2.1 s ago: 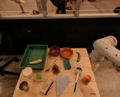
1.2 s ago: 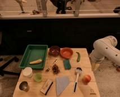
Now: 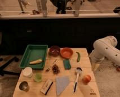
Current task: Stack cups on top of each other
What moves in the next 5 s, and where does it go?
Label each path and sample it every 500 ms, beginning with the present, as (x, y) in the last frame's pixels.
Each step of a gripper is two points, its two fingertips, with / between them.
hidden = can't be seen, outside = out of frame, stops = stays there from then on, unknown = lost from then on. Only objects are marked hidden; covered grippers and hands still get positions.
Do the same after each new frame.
robot's right gripper: (93, 71)/(89, 57) (93, 71)/(89, 57) (95, 73)/(90, 58) (93, 75)/(87, 60) (87, 78)/(78, 64) (83, 81)/(73, 67) (78, 84)/(67, 70) (77, 84)/(66, 70) (72, 85)/(62, 71) (72, 85)/(62, 71) (66, 85)/(56, 72)

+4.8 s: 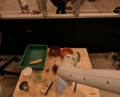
robot's right gripper: (70, 85)/(60, 71) (61, 86)/(51, 73) (56, 87)/(45, 76) (51, 88)/(39, 79) (47, 88)/(34, 80) (44, 86)/(31, 80) (45, 83)/(32, 77) (47, 81)/(35, 75) (49, 82)/(38, 76) (49, 83)/(38, 77) (49, 83)/(38, 77)

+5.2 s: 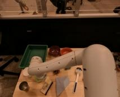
light green cup: (38, 77) (38, 78) (38, 78) (39, 79) (38, 78) hidden hidden hidden hidden (22, 85) (23, 85)
robot's right gripper: (49, 84)/(38, 78) (49, 85)/(38, 79) (44, 83)/(41, 81) (42, 82)/(41, 81) (41, 81)/(40, 81) (39, 81)/(39, 81) (36, 81)/(35, 81) (30, 84)/(29, 84) (24, 86)/(23, 86) (23, 86)/(22, 86) (26, 86)/(25, 86)

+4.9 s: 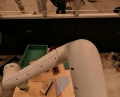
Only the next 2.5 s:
robot's right gripper: (25, 86)/(24, 86) (27, 86)/(25, 86) (27, 86)/(25, 86) (27, 86)/(26, 86) (30, 87)/(23, 85) (34, 87)/(19, 85)

